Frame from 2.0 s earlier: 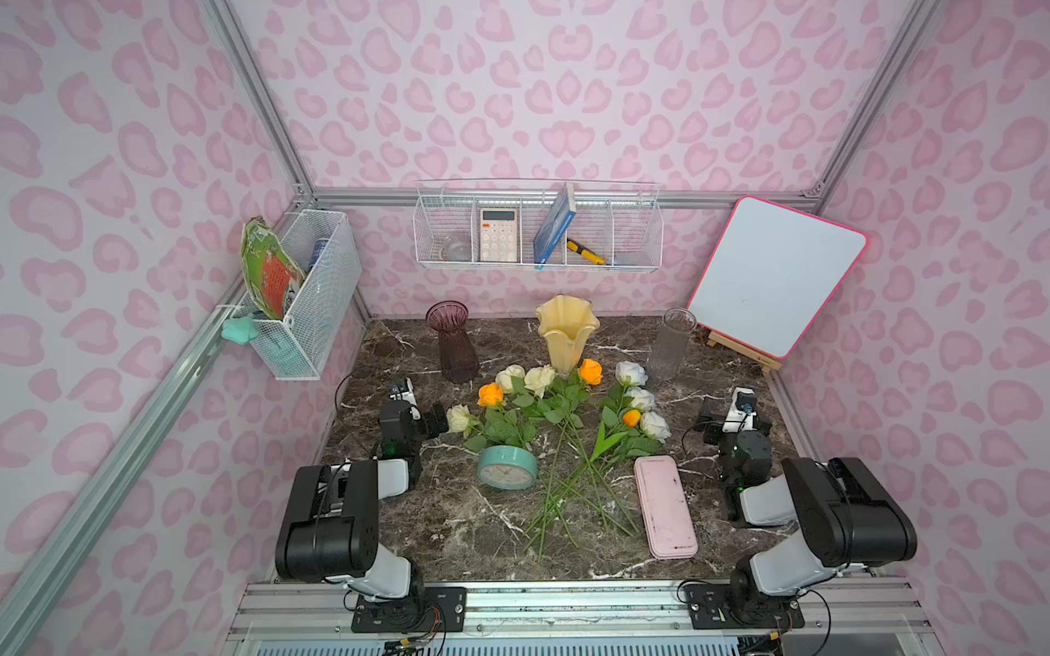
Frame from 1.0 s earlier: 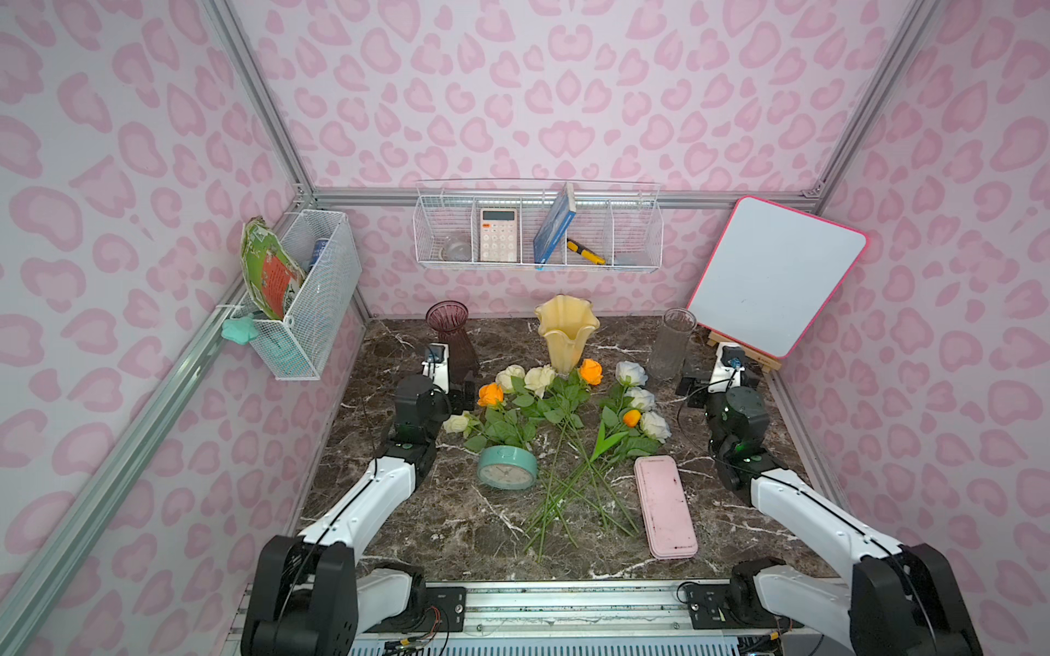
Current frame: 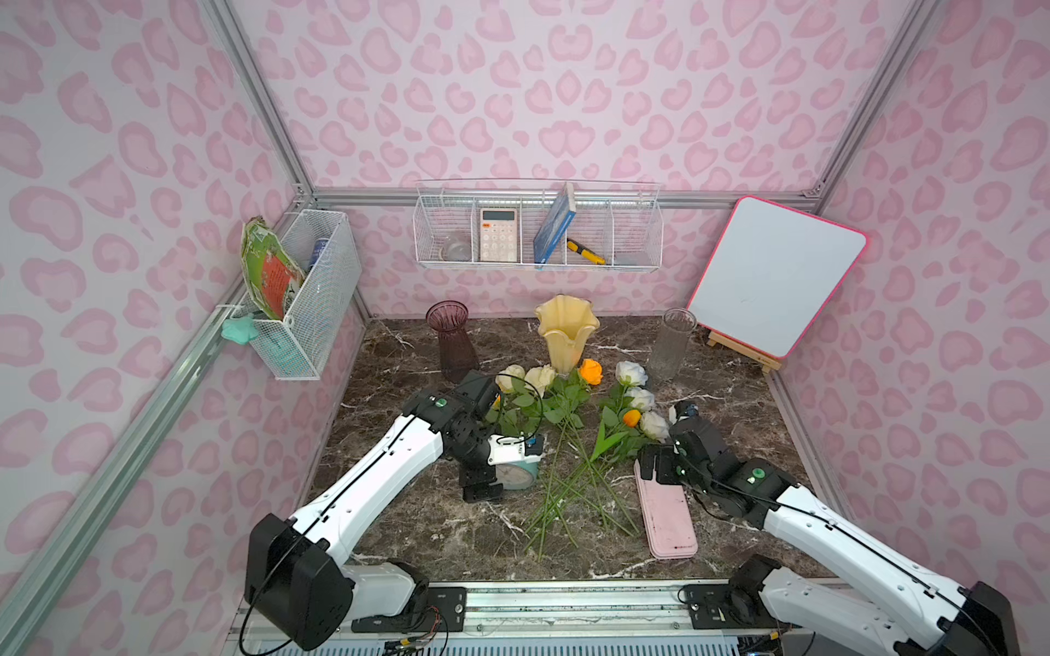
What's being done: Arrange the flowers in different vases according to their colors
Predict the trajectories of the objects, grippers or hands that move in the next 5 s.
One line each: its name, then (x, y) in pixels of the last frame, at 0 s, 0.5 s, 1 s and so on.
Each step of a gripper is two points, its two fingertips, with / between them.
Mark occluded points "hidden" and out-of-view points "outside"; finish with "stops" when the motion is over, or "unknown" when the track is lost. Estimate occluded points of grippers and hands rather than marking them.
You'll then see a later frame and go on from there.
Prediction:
teal round clock: (510, 467) (510, 464) (505, 482) (505, 481) (479, 494) (440, 515) (433, 513) (433, 517) (431, 520) hidden hidden
pink pencil case: (664, 507) (664, 507) (664, 507) (664, 507) (664, 507) (664, 507) (664, 507) (674, 508) (701, 512) stops
left gripper: (495, 462)/(499, 495) (509, 435)/(512, 466) (507, 448)/(510, 479) (525, 435)/(540, 461) (512, 455)/(529, 477) (477, 477)/(495, 495) (479, 449)/(504, 456) (482, 489)/(522, 490) (463, 520)/(499, 521) (429, 518)/(459, 536) (419, 498)/(453, 513)
right gripper: (641, 453)/(686, 449) (640, 466)/(684, 462) (638, 469)/(682, 466) (637, 469)/(681, 466) (636, 469)/(680, 466) (630, 467)/(673, 464) (623, 484)/(658, 476) (640, 479)/(669, 471) (672, 463)/(702, 457) (649, 484)/(679, 473) (649, 508)/(677, 493)

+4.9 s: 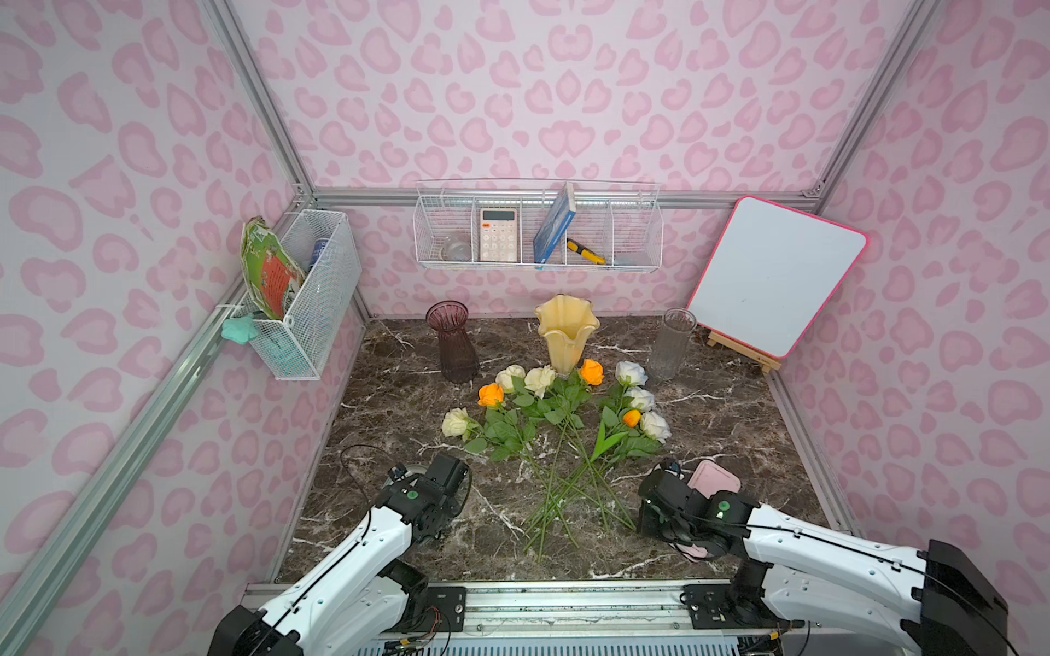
cream rose: (574, 440) (574, 440) (574, 440) (574, 440) (574, 440) (576, 437) (596, 404) (657, 359) (667, 351) (669, 344) (670, 330)
left gripper: (417, 505)/(450, 520) (430, 470)/(469, 486) (479, 451)/(508, 471) (513, 441)/(534, 462) (519, 439)/(537, 460) (520, 437)/(536, 459) (529, 431)/(539, 457) (556, 427)/(565, 454) (555, 441)/(567, 458) (555, 448)/(563, 455) (551, 436)/(557, 439)
right gripper: (641, 512)/(669, 497) (677, 491)/(709, 475) (630, 449)/(657, 430) (585, 440)/(605, 417) (576, 440)/(591, 422) (579, 437)/(586, 430) (601, 411)/(607, 407) (657, 382)/(663, 380) (667, 373)/(673, 371) (668, 365)/(675, 364) (669, 353)/(675, 351)

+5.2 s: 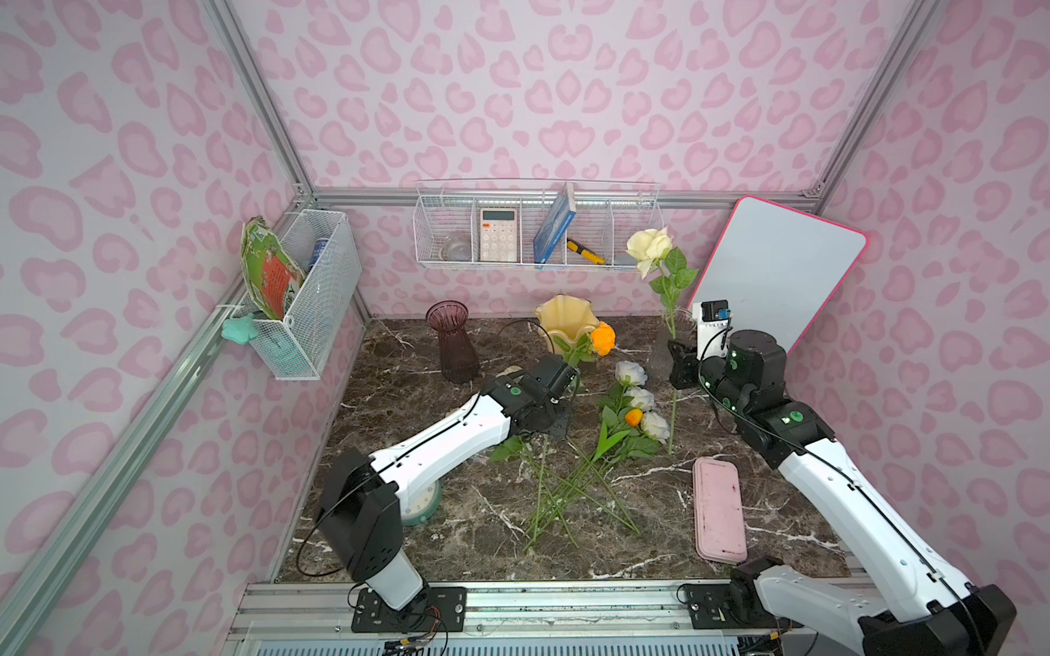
cream rose: (671, 323) (686, 279) (697, 257) (701, 243) (688, 247) (674, 249) (678, 252) (678, 257) (673, 256) (665, 253) (656, 247)
orange rose: (556, 418) (530, 326) (515, 241) (555, 181) (567, 171) (563, 180) (564, 186) (564, 195) (570, 202) stops
left gripper: (548, 426)/(555, 430) (522, 368)/(529, 369) (508, 307)/(515, 307) (548, 254)/(554, 254) (558, 242)/(565, 242) (553, 244)/(559, 244) (555, 248)/(561, 248) (555, 253)/(561, 253) stops
right gripper: (669, 346)/(676, 344) (683, 302)/(690, 301) (692, 279)/(699, 279) (696, 262)/(702, 262) (680, 267)/(687, 267) (669, 267)/(676, 267) (677, 267)/(683, 267) (679, 271)/(686, 271) (673, 271)/(680, 271) (666, 266)/(673, 266) (659, 257)/(665, 257)

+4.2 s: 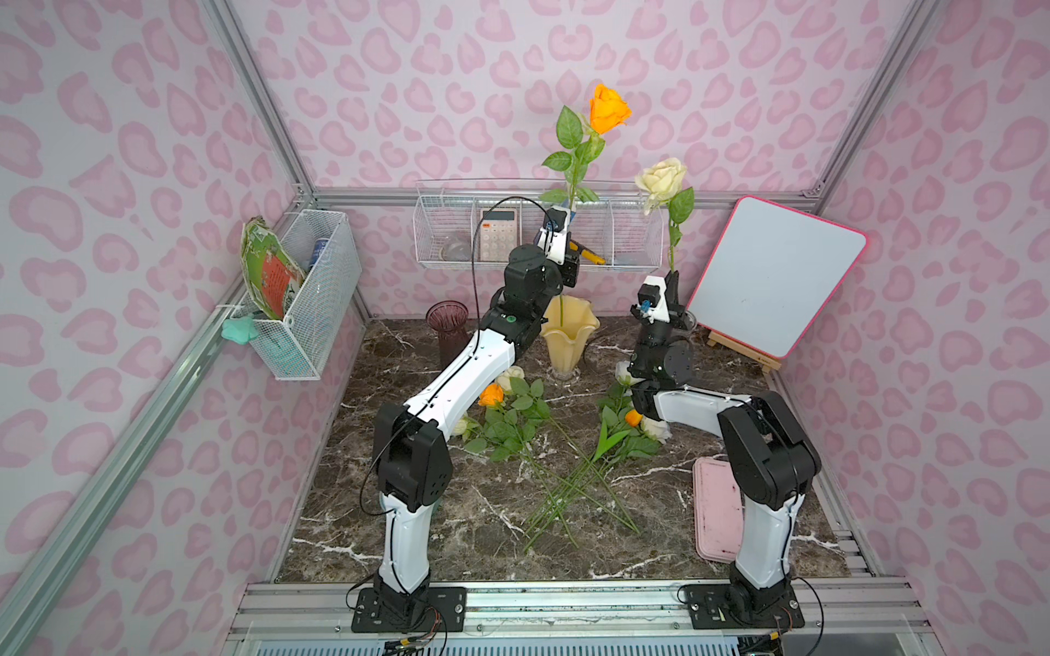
cream rose: (671, 256) (662, 250) (652, 245) (643, 239) (655, 255) (663, 270) (668, 288) (668, 308) (665, 317) stops
orange rose: (573, 205) (572, 207) (571, 208) (571, 210) (575, 223) (577, 240) (585, 251) (598, 260) (605, 266) stops
left gripper: (563, 254)/(569, 254) (562, 255)/(568, 255) (561, 256)/(567, 256) (559, 257)/(566, 257) (562, 268)/(569, 268) (565, 281)/(572, 281) (551, 289)/(569, 290) (527, 296)/(562, 297) (510, 333)/(553, 337) (509, 410)/(545, 416) (519, 454)/(554, 456)
right gripper: (671, 271)/(678, 271) (663, 262)/(670, 262) (656, 254)/(662, 254) (648, 246)/(655, 246) (659, 263)/(665, 263) (666, 282)/(673, 282) (666, 314)/(686, 315) (658, 353)/(699, 357) (641, 384)/(692, 385) (609, 402)/(652, 392) (579, 418)/(609, 399)

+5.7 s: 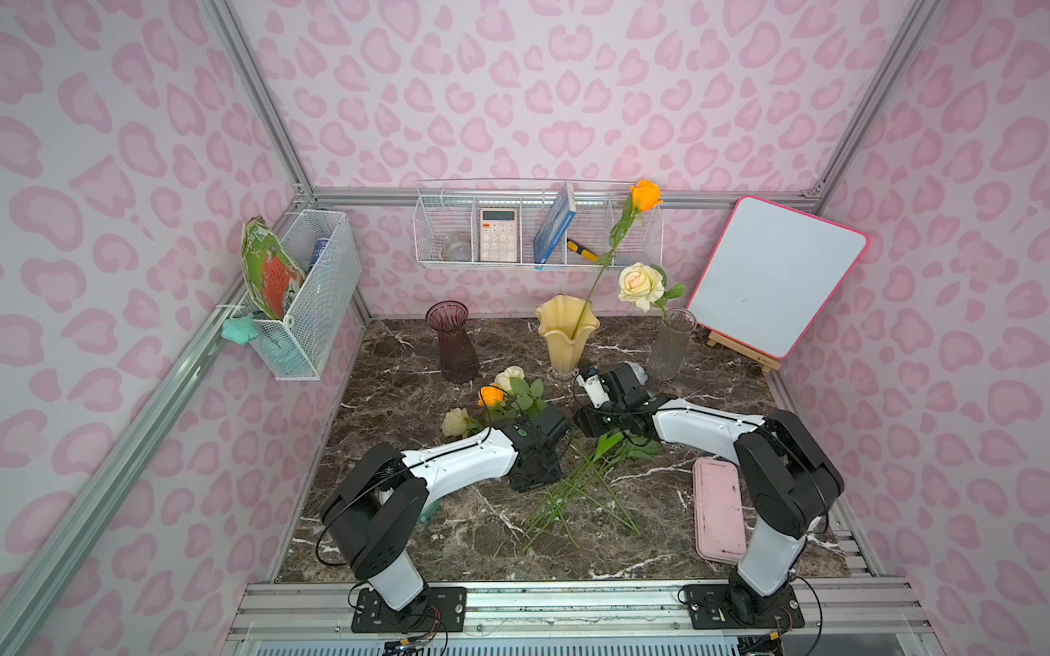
orange rose: (525, 456) (525, 456) (532, 452) (528, 442) (515, 401) (500, 347) (489, 294) (488, 259) (505, 220) (553, 200) (569, 218)
cream rose: (558, 438) (558, 438) (570, 435) (573, 435) (571, 436) (570, 432) (572, 401) (573, 337) (605, 264) (653, 238) (668, 231)
orange tulip: (591, 464) (591, 464) (591, 464) (591, 464) (591, 464) (593, 463) (606, 465) (631, 476) (641, 481) stops
left gripper: (523, 476)/(558, 471) (526, 478)/(559, 472) (533, 476)/(546, 474) (528, 472)/(535, 471) (514, 442)/(520, 442) (498, 400)/(504, 400) (488, 358)/(494, 358) (485, 326)/(492, 326) (504, 295)/(510, 295) (546, 274)/(553, 274) (558, 280)/(564, 280)
right gripper: (576, 420)/(599, 403) (575, 420)/(595, 403) (570, 426)/(585, 414) (568, 428)/(576, 422) (563, 427)/(570, 422) (561, 424)/(567, 419) (566, 398)/(572, 393) (573, 343)/(580, 340) (604, 277)/(610, 276) (650, 253)/(656, 253) (664, 243)/(671, 243)

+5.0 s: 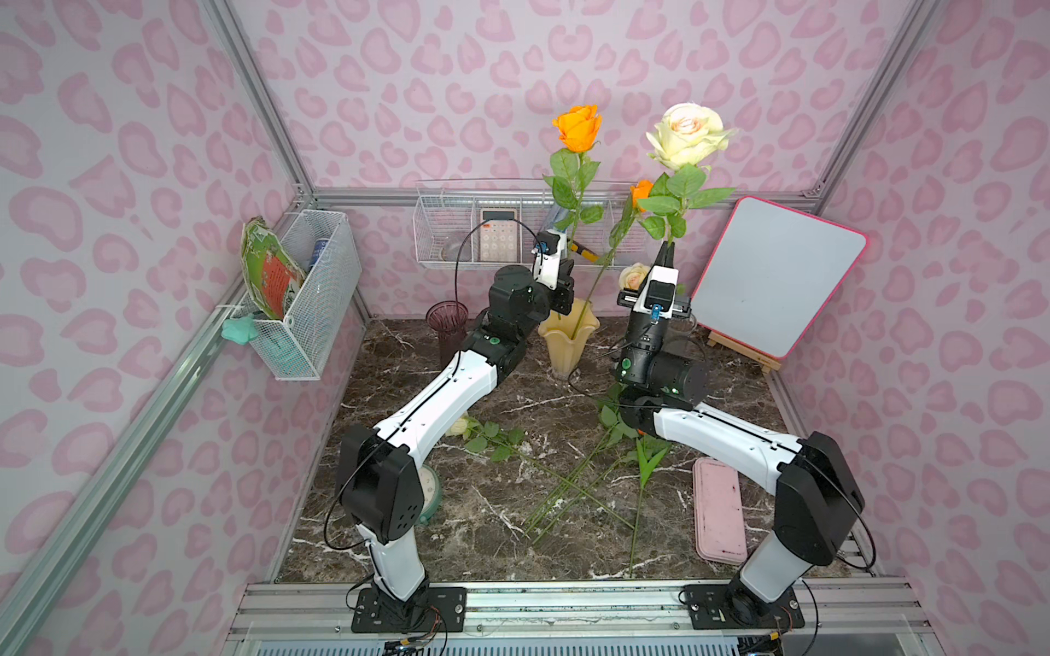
orange rose: (569, 218) (558, 225) (555, 229) (556, 234) (559, 242) (570, 265) (584, 285) stops
cream rose: (668, 231) (639, 231) (634, 234) (635, 237) (637, 243) (634, 260) (624, 293) (613, 334) (632, 385) (664, 412) (679, 426)
left gripper: (558, 280)/(564, 280) (547, 280)/(554, 280) (546, 283)/(552, 283) (548, 285)/(554, 285) (549, 289)/(556, 289) (546, 299)/(563, 301) (529, 308)/(566, 313) (502, 314)/(546, 319) (484, 380)/(528, 384) (497, 389)/(536, 396) (544, 407)/(576, 423)
right gripper: (664, 243)/(671, 243) (648, 240)/(654, 240) (649, 239)/(656, 239) (651, 237)/(658, 237) (653, 240)/(659, 240) (643, 252)/(661, 251) (629, 273)/(672, 270) (618, 308)/(679, 304) (625, 394)/(691, 390) (633, 397)/(693, 389) (649, 399)/(700, 385)

